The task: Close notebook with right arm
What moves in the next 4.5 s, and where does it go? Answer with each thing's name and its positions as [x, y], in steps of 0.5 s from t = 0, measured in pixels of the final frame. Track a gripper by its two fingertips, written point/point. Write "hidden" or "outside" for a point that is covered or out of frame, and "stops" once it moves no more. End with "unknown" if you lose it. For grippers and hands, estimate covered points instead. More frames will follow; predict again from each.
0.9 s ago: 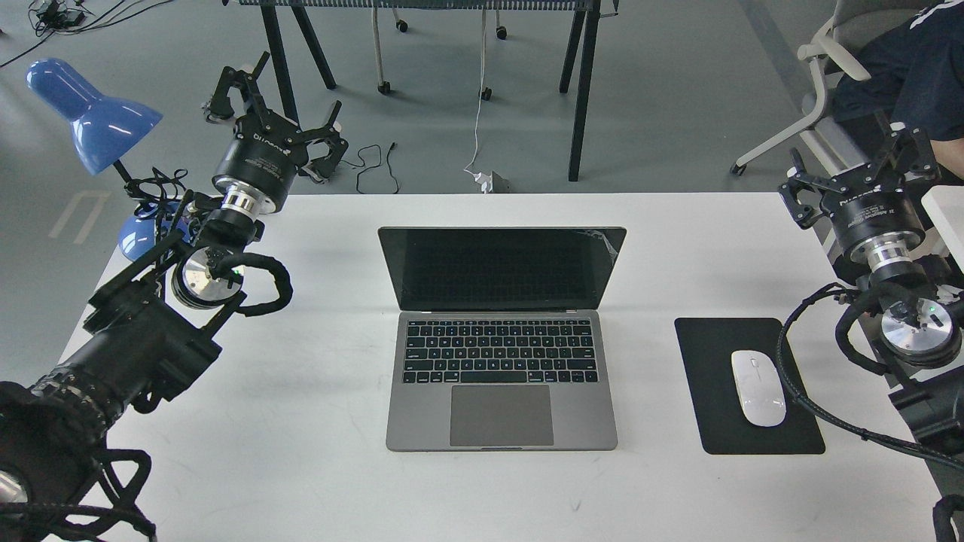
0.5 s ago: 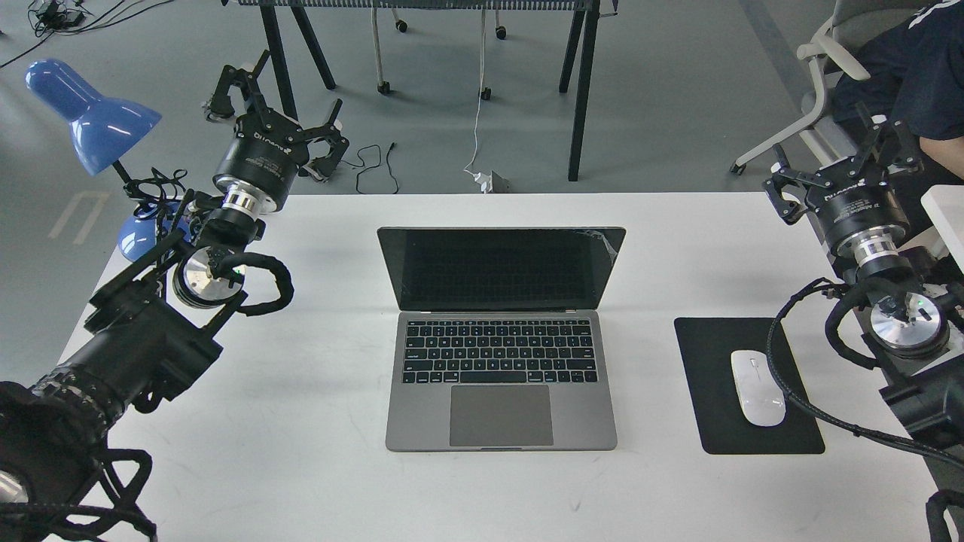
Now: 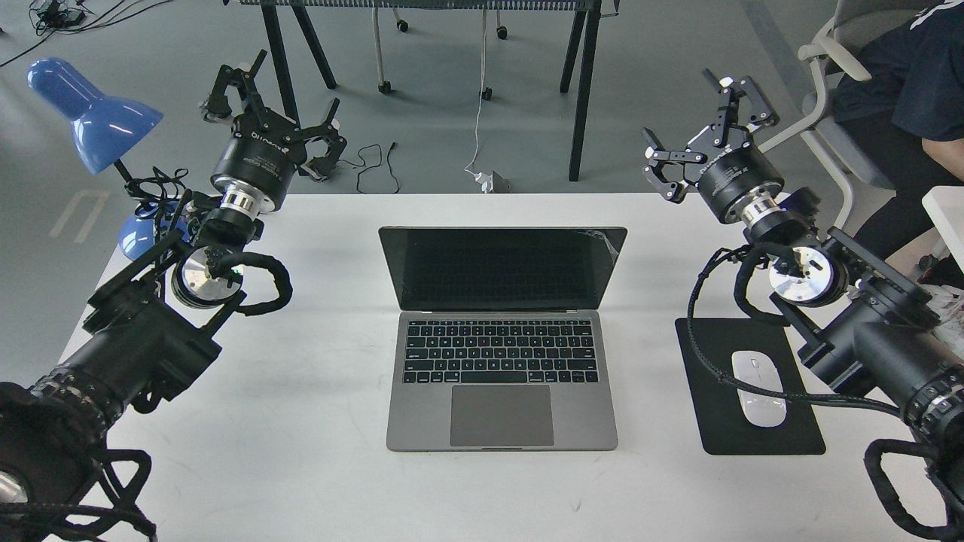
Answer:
grey laptop: [502, 339] [502, 342] [502, 365] [502, 379] stops
robot's right gripper: [704, 76]/[648, 130] [614, 110]/[568, 167] [629, 155]/[585, 213] [579, 240]/[558, 301] [555, 311]/[554, 367] [553, 329]/[558, 382] [558, 332]/[564, 385] [564, 303]/[564, 357] [746, 117]/[691, 175] [846, 103]/[772, 146]

